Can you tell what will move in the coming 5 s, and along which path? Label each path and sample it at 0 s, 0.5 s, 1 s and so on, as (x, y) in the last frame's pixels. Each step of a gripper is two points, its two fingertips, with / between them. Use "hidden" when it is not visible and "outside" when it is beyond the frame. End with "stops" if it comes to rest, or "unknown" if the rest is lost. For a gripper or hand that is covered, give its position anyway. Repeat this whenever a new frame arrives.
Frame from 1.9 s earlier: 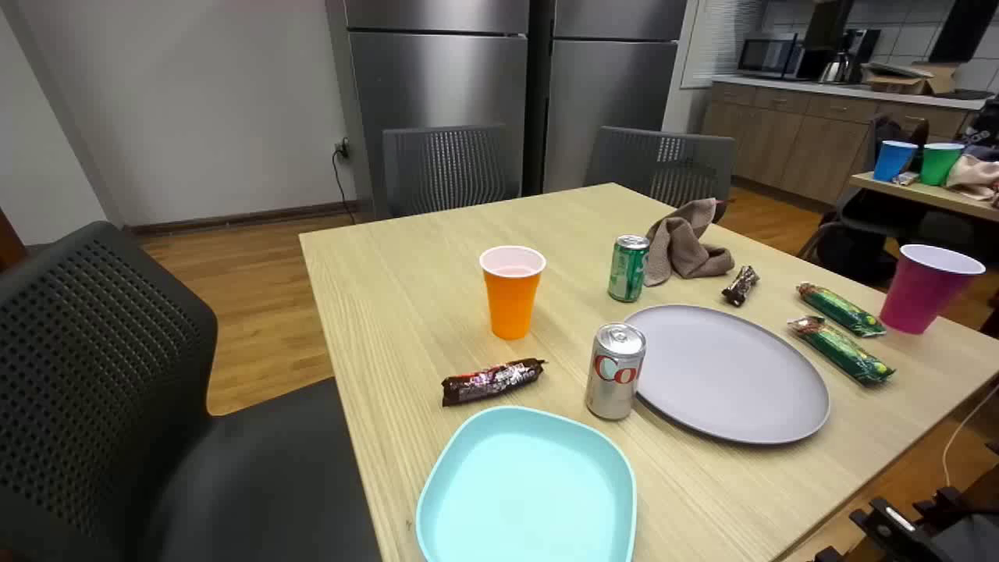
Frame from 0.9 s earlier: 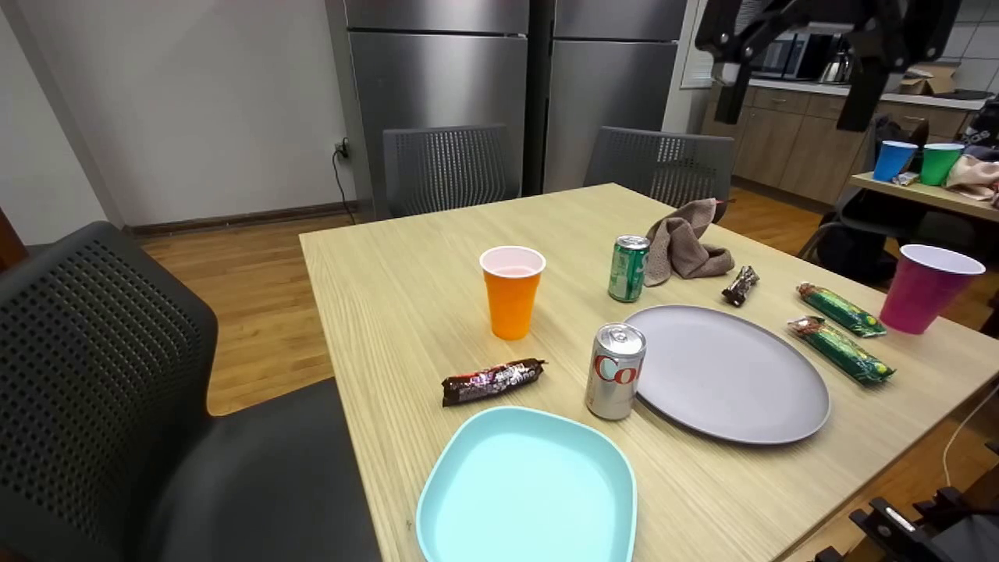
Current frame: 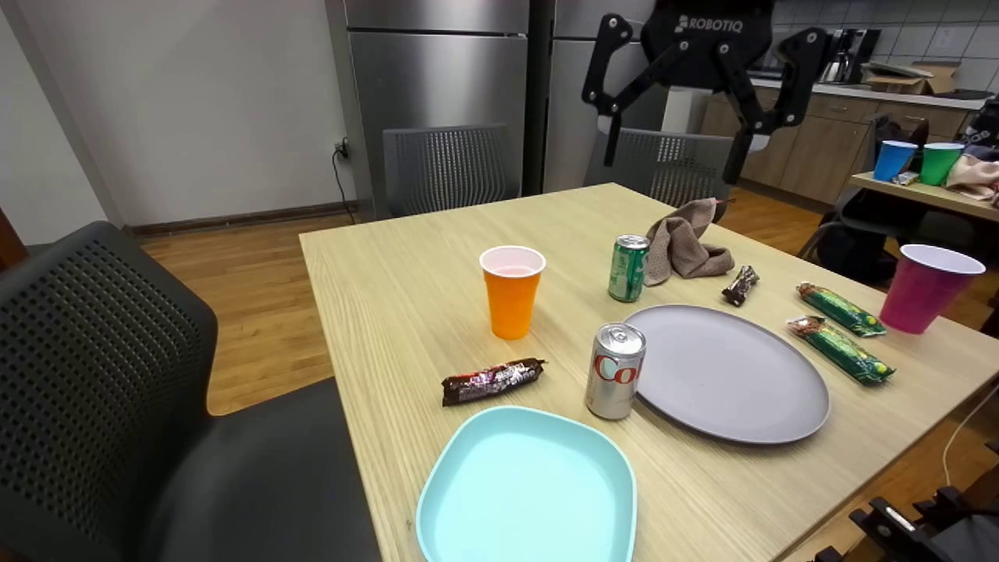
gripper: (720, 181)/(612, 167) (672, 203)/(571, 186) (671, 202)/(570, 185) (644, 234)/(551, 215) (579, 279)/(497, 256) (545, 317)/(473, 292) (536, 353)/(471, 328) (538, 372)/(479, 348) (534, 383)/(477, 360) (528, 387)/(472, 365) (507, 380)/(485, 371)

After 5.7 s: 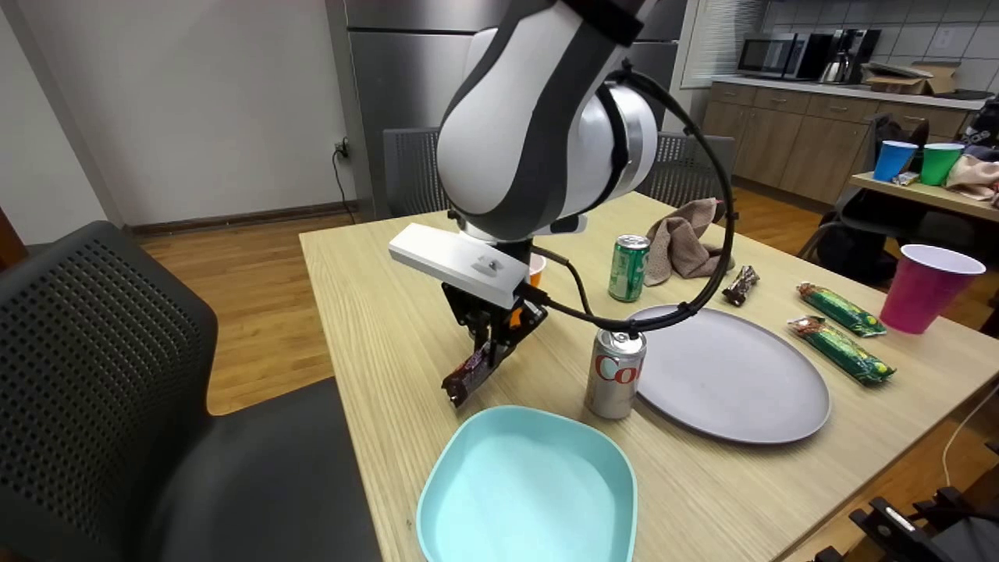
Snickers candy bar: (478, 370) (475, 383) (492, 425) (517, 465) (524, 490) stops
gripper: (494, 361)/(481, 356) (492, 373)/(480, 368) (510, 403)/(495, 400) (535, 440)/(518, 437) (551, 448)/(498, 442) (569, 396)/(477, 383) (567, 295)/(485, 276) (569, 244)/(499, 222) (564, 246)/(502, 224) (562, 265)/(504, 245) (561, 283)/(506, 263)

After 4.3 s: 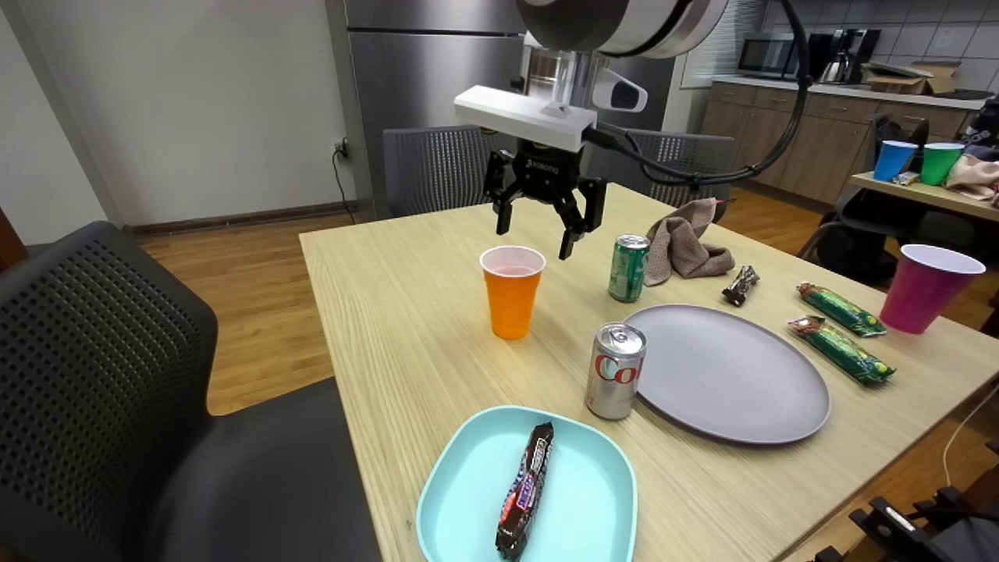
orange plastic cup: (512, 292) (512, 292) (512, 292) (512, 292) (506, 291) (505, 288) (519, 276) (533, 263) (580, 265) (622, 260) (643, 269)
gripper: (562, 256)/(503, 235) (561, 276)/(505, 255) (560, 287)/(506, 267) (545, 292)/(513, 280) (528, 286)/(526, 285) (526, 282)/(524, 280) (525, 257)/(522, 256) (561, 252)/(557, 251) (616, 258)/(612, 257) (657, 245)/(653, 244) (679, 255)/(676, 254)

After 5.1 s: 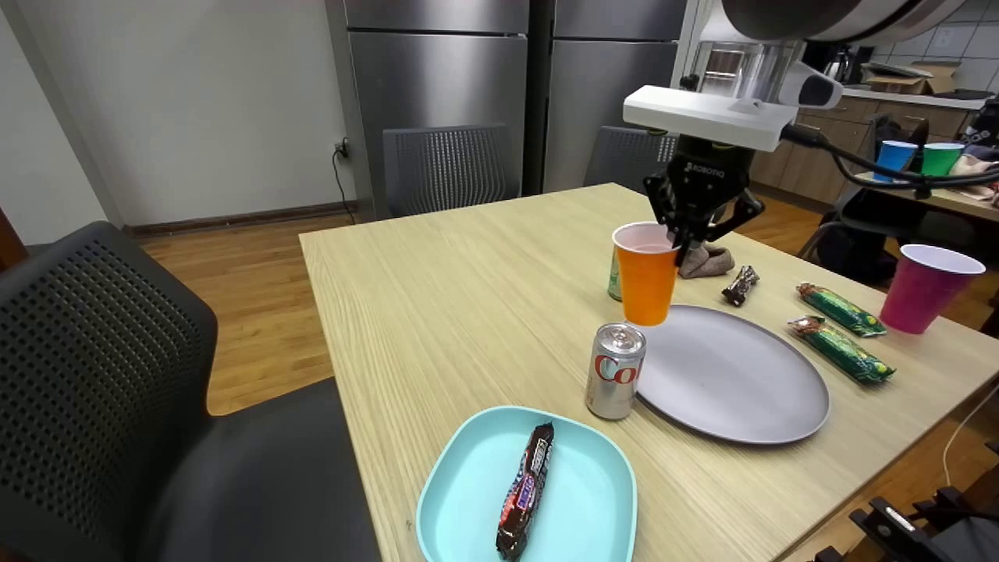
orange plastic cup: (646, 273) (646, 301) (654, 311) (657, 315) stops
gripper: (679, 264)/(675, 263) (676, 292)/(673, 291) (685, 295)/(656, 284) (701, 257)/(638, 232) (721, 225)/(659, 199) (740, 212)/(680, 187) (740, 212)/(680, 188) (748, 212)/(689, 186) (785, 204)/(725, 181) (774, 218)/(719, 197) (776, 240)/(723, 220)

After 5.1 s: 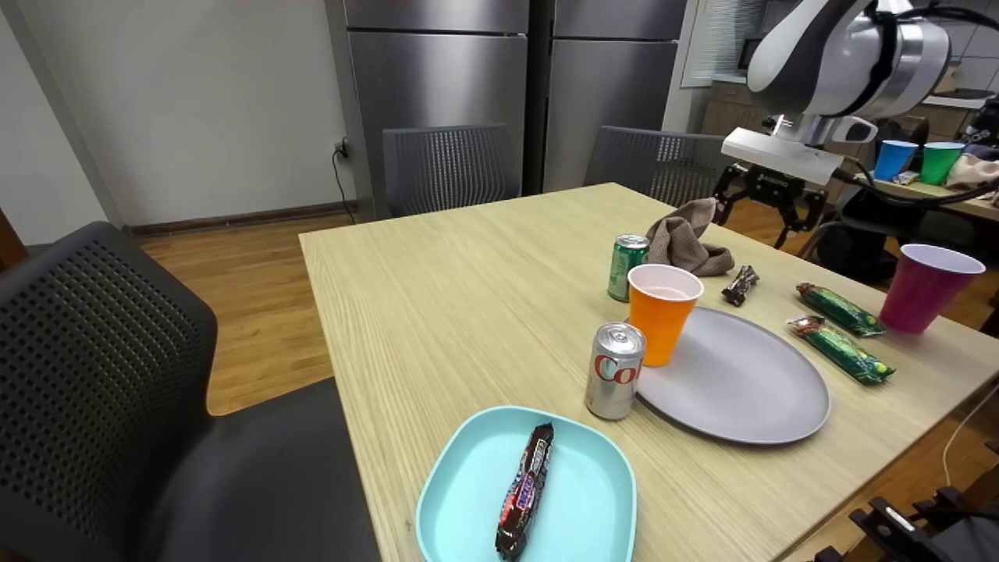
dark brown candy bar: (741, 286) (741, 286) (741, 286) (743, 286) (744, 287) (746, 287) (743, 284) (738, 234) (730, 181) (705, 174) (671, 197)
gripper: (777, 246)/(724, 226) (780, 264)/(728, 246) (774, 282)/(721, 265) (777, 292)/(724, 276) (778, 296)/(732, 282) (757, 290)/(743, 286) (752, 285)/(744, 283) (745, 237)/(738, 235) (737, 185)/(730, 182) (708, 180)/(700, 177) (675, 208)/(666, 204)

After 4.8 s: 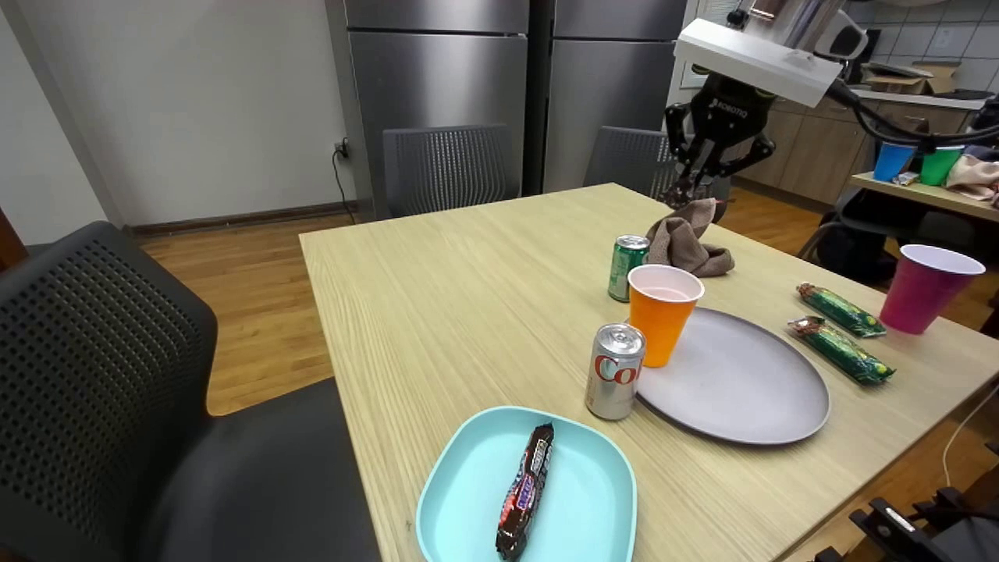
dark brown candy bar: (685, 187) (650, 212) (618, 260) (586, 310) (550, 366) (507, 435) (482, 475) (471, 480) (482, 486) (481, 495) (481, 495)
gripper: (687, 196)/(678, 192) (656, 222)/(647, 217) (623, 257)/(612, 253) (592, 303)/(579, 297) (565, 362)/(552, 356) (529, 425)/(516, 419) (503, 461)/(490, 456) (488, 467)/(476, 462) (503, 458)/(456, 437) (522, 425)/(436, 385) (565, 339)/(477, 305)

